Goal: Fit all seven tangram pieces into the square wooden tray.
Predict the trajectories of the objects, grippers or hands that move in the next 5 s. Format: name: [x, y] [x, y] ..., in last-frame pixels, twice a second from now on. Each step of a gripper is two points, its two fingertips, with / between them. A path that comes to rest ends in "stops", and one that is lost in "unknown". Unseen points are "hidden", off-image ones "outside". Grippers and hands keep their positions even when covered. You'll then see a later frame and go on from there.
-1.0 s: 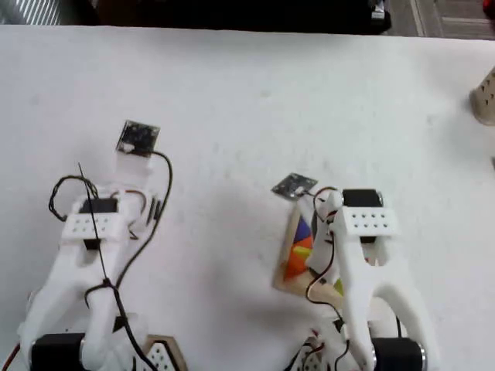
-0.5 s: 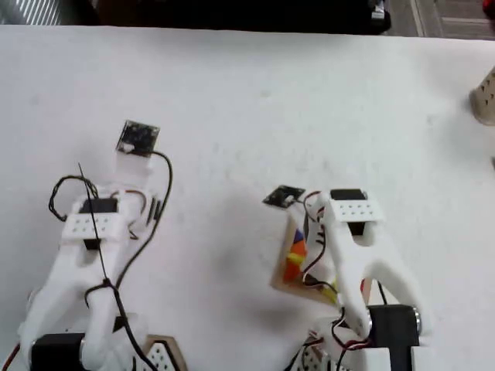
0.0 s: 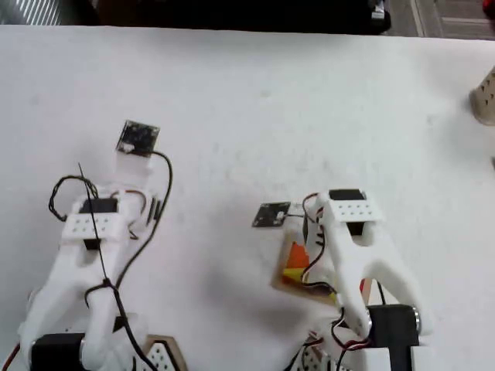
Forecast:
wooden tray with colorful tangram pieces: [327, 257] [327, 257] [327, 257] [327, 257] [327, 257] [327, 257] [307, 255] [296, 254] stops
left gripper: [135, 226]/[127, 224] [135, 226]/[127, 224] [135, 226]/[127, 224] [136, 228]/[128, 226] [138, 233]/[131, 232] [141, 240]/[133, 238] [142, 241]/[134, 240] [135, 239]/[128, 237] [122, 240]/[114, 239] [121, 256]/[114, 255] [125, 267]/[117, 266]
right gripper: [319, 252]/[323, 247] [329, 254]/[332, 248] [338, 257]/[341, 250] [363, 264]/[369, 259] [371, 262]/[378, 260] [374, 257]/[381, 258] [356, 250]/[363, 252] [343, 248]/[350, 249] [352, 264]/[359, 264] [343, 285]/[350, 283] [358, 291]/[366, 291]

